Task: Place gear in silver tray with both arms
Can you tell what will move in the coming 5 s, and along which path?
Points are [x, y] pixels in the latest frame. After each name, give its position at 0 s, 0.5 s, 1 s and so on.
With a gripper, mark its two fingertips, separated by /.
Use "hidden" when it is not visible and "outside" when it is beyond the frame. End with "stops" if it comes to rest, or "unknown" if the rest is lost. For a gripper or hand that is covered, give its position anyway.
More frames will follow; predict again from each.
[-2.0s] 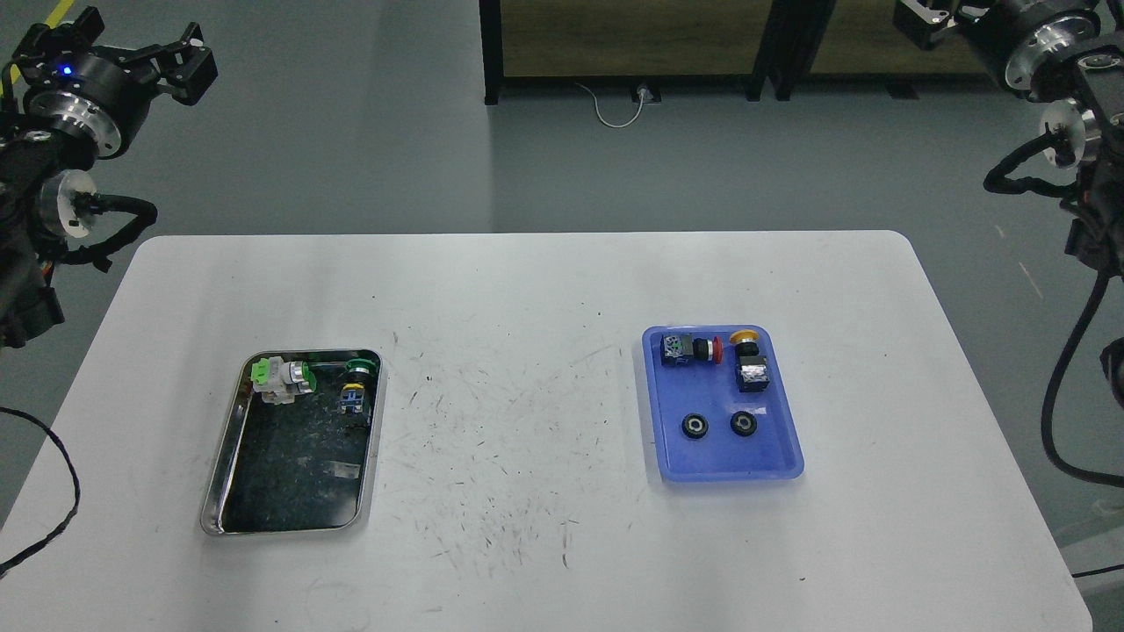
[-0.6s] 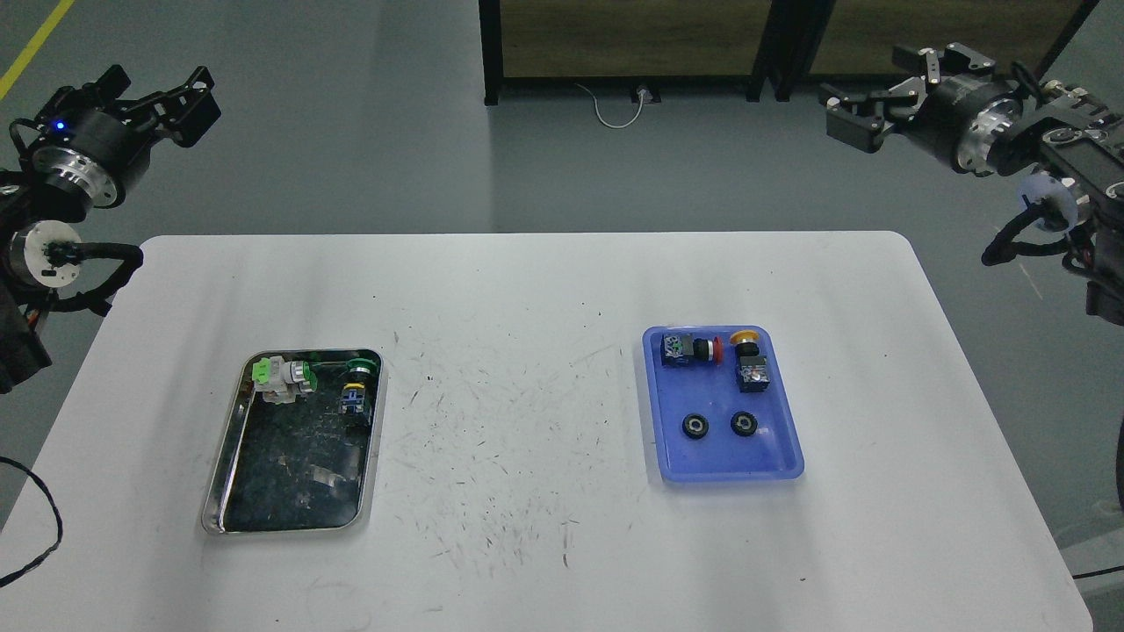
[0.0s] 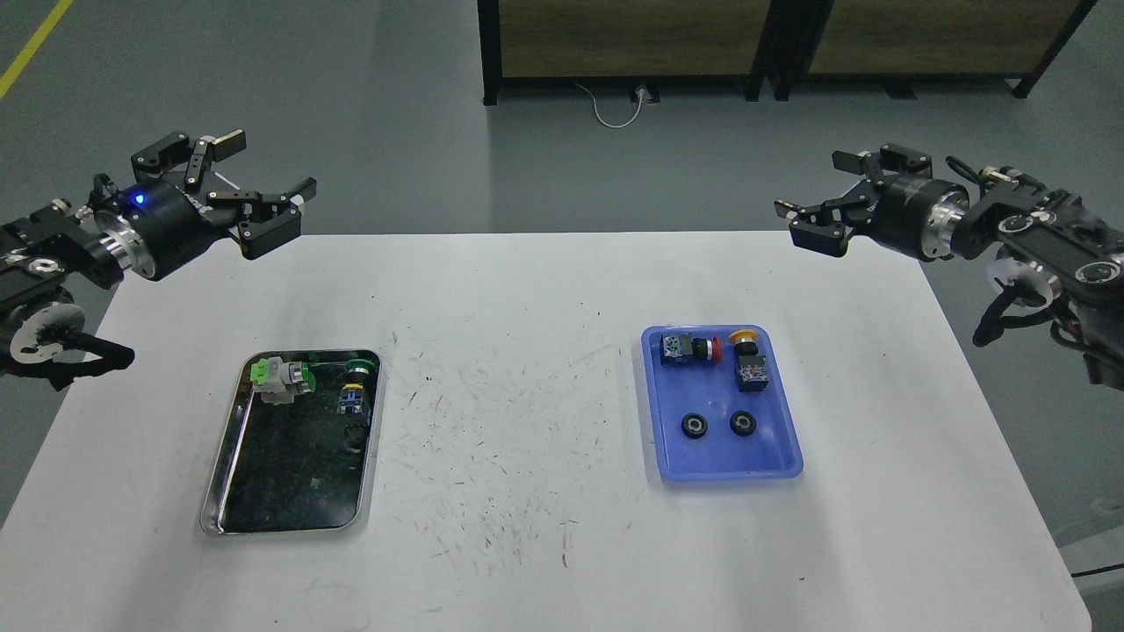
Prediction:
robot's left gripper: [284, 144]/[279, 206] [141, 170]/[147, 238] [88, 160]/[100, 230] [90, 179]/[100, 248] [92, 185]/[101, 253] [94, 191]/[103, 258] [94, 194]/[101, 261] [90, 205]/[96, 272] [86, 208]/[92, 274] [82, 209]/[87, 276] [79, 216]/[83, 283]
robot's right gripper: [815, 131]/[828, 191] [740, 255]/[766, 307] [711, 335]/[749, 377] [733, 385]/[773, 425] [733, 378]/[772, 417] [727, 373]/[765, 412] [718, 381]/[753, 416] [722, 379]/[751, 409] [722, 382]/[746, 407] [728, 386]/[747, 406] [735, 395]/[747, 407]

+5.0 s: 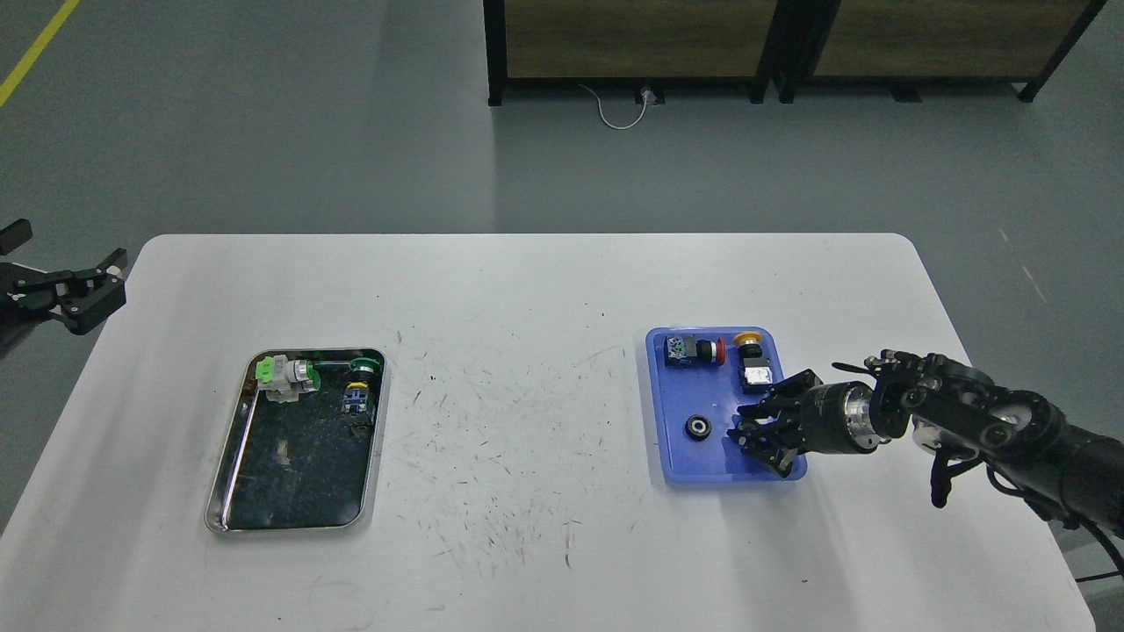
small black gear: [745, 425] [738, 418] [658, 397] [534, 449] [541, 448] stops
robot's left gripper: [79, 216]/[83, 283] [71, 222]/[75, 289] [82, 219]/[87, 285] [124, 218]/[129, 283] [143, 220]/[148, 284] [135, 216]/[141, 280] [259, 191]/[262, 253] [531, 316]/[511, 360] [599, 413]/[570, 450] [526, 416]/[494, 451] [554, 427]/[524, 464]
robot's right gripper: [736, 396]/[748, 408] [735, 385]/[744, 395] [659, 354]/[668, 365] [509, 419]/[521, 427] [516, 414]/[543, 427] [515, 351]/[562, 380] [709, 150]/[727, 208] outside/[987, 77] [1012, 5]/[991, 86] [1000, 17]/[982, 96] [991, 31]/[975, 108]

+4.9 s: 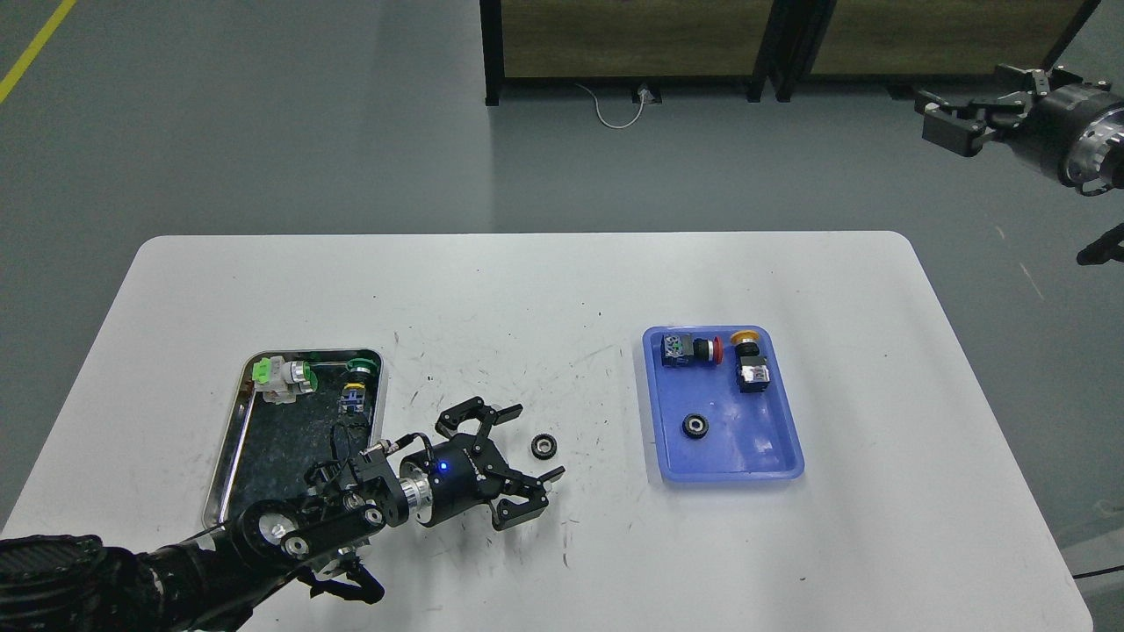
small black gear: [544, 446] [544, 446] [544, 446] [544, 446] [544, 446] [549, 443] [553, 440] [561, 430] [562, 401] [451, 379] [351, 390]
robot's left gripper: [555, 427]/[525, 463] [543, 425]/[517, 459] [553, 438]/[530, 467] [547, 445]/[526, 470] [549, 437]/[526, 461] [546, 445]/[530, 462] [543, 450]/[534, 459] [560, 436]/[552, 445] [557, 403]/[550, 413] [452, 372]/[446, 384] [348, 392]/[342, 404]
robot's right gripper: [992, 28]/[975, 106] [992, 32]/[976, 109] [995, 33]/[980, 109] [1000, 33]/[985, 110] [1005, 33]/[990, 110] [1003, 32]/[990, 109] [1004, 33]/[991, 110] [1012, 31]/[999, 109] [1006, 40]/[993, 116] [989, 25]/[979, 103] [971, 23]/[962, 100]

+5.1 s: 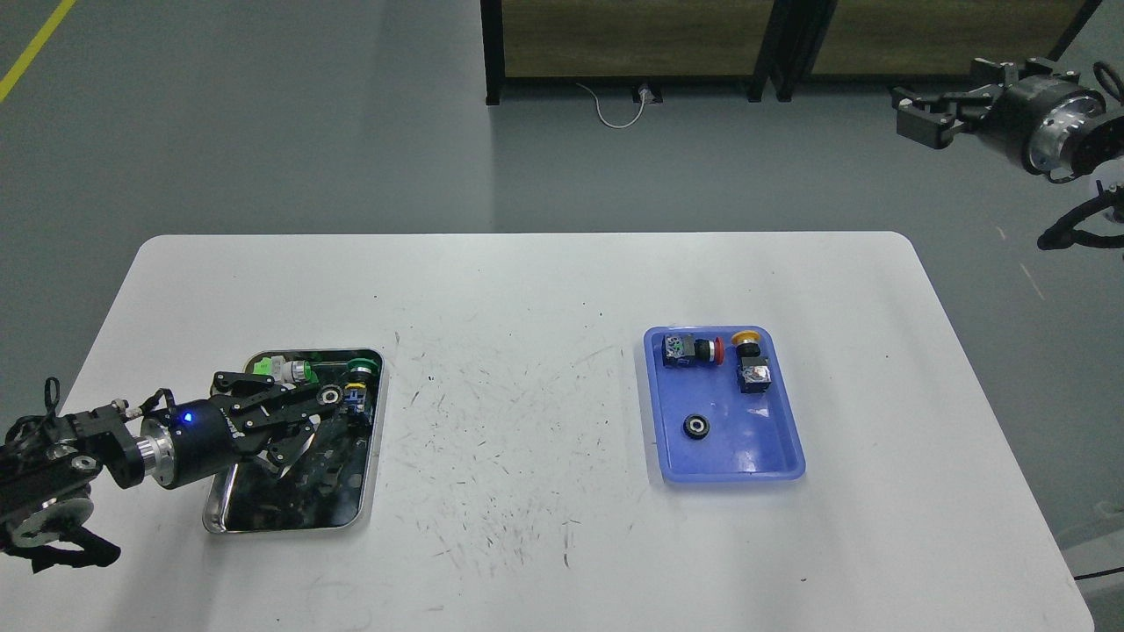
small black gear: [330, 397] [278, 442] [286, 460] [291, 472] stops
robot's left gripper: [327, 401]/[321, 413] [278, 445]/[271, 458] [287, 462]/[279, 478] [294, 463]/[277, 496] [227, 325]/[228, 382] [66, 164]/[92, 234] [4, 110]/[35, 186] outside/[29, 186] stops
robot's right gripper: [966, 23]/[956, 100] [958, 13]/[948, 90] [914, 18]/[909, 93] [896, 17]/[893, 93] [813, 52]/[824, 123] [743, 222]/[778, 276] [686, 323]/[735, 361] [677, 360]/[727, 393] [661, 382]/[711, 413] [667, 388]/[706, 412] [687, 398]/[708, 411]

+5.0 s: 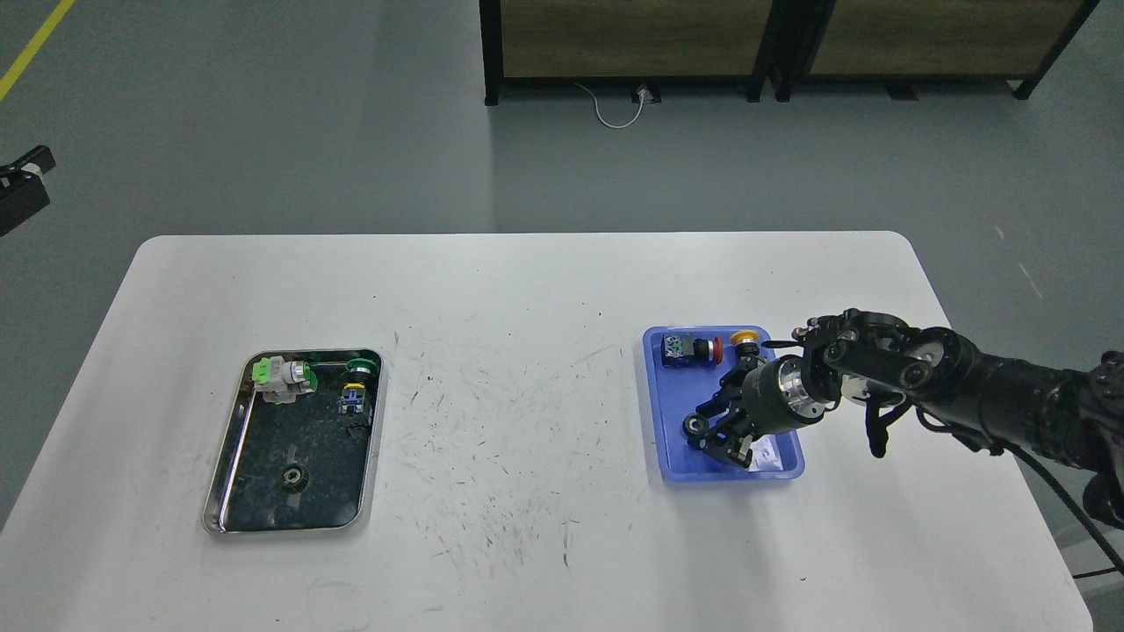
small black gear: [694, 425] [692, 423] [646, 400] [532, 444] [539, 414] [527, 407] [516, 424] [504, 446] stops
robot's left gripper: outside/[25, 192] outside/[11, 195] outside/[10, 193] outside/[19, 191] outside/[17, 195] outside/[10, 193] outside/[11, 192] outside/[7, 191] outside [14, 124]/[43, 201] [181, 146]/[196, 216]
robot's right gripper: [688, 398]/[708, 411] [698, 401]/[703, 404] [639, 377]/[643, 380] [535, 420]/[540, 421] [535, 379]/[540, 381] [531, 388]/[537, 390] [522, 411]/[528, 416] [496, 388]/[535, 424] [492, 360]/[535, 404] [636, 189]/[666, 245] [861, 32]/[858, 108]

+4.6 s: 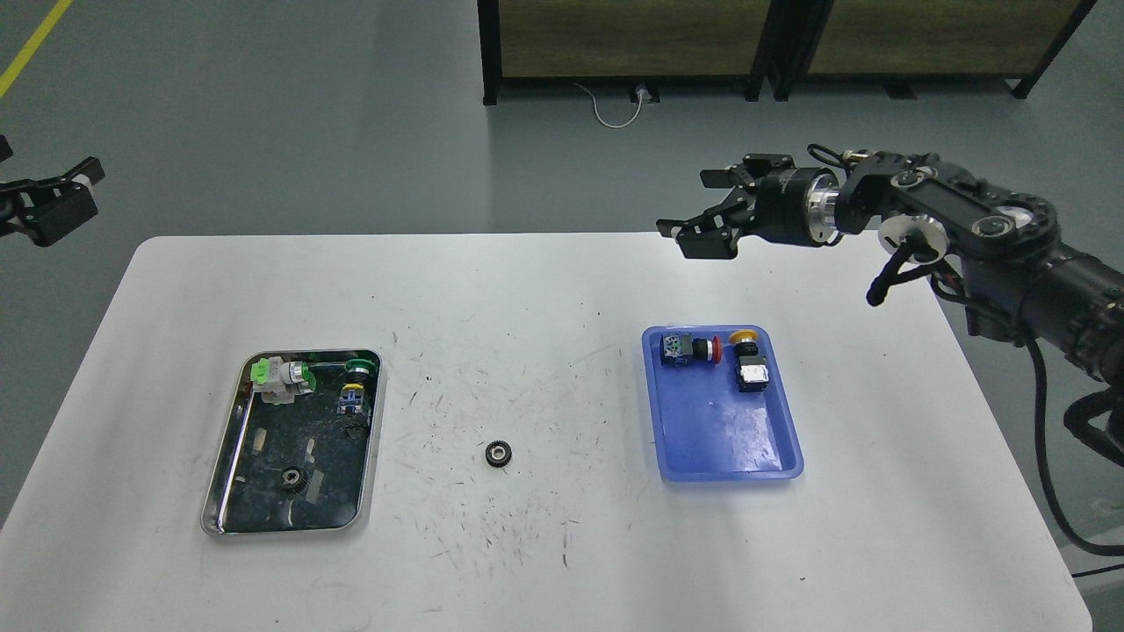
robot's left gripper: [54, 126]/[81, 202] [213, 153]/[225, 221] [300, 181]/[298, 243] [441, 346]/[423, 393] [515, 417]/[490, 457] [527, 427]/[499, 466] [517, 433]/[493, 467] [514, 439]/[497, 462] [530, 440]/[514, 463] [522, 432]/[507, 459] [523, 439]/[507, 469]
robot's right gripper: [684, 145]/[706, 207] outside/[909, 77] outside/[1022, 46] outside/[1066, 0] outside/[1059, 0] outside/[1043, 10] outside/[1033, 14] stops

